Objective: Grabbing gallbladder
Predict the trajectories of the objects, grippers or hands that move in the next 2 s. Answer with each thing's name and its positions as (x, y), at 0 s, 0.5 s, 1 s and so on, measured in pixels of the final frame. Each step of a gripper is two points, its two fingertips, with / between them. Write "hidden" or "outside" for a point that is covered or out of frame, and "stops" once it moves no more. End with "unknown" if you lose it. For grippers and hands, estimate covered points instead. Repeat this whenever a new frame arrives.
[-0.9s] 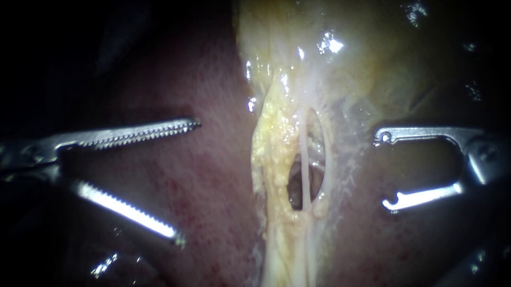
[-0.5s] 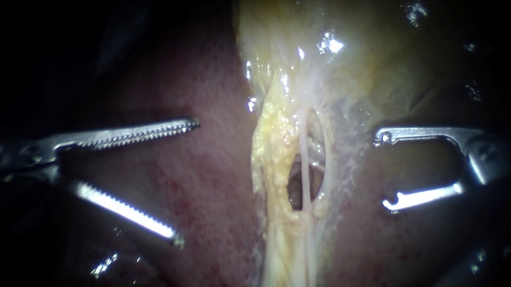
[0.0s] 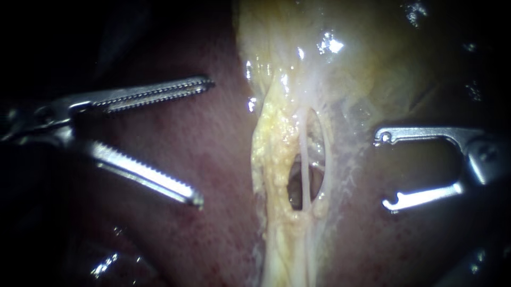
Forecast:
left gripper: (213, 82)/(201, 204) (259, 69)/(261, 158) (269, 60)/(275, 119) (271, 85)/(274, 98) (265, 95)/(266, 104)

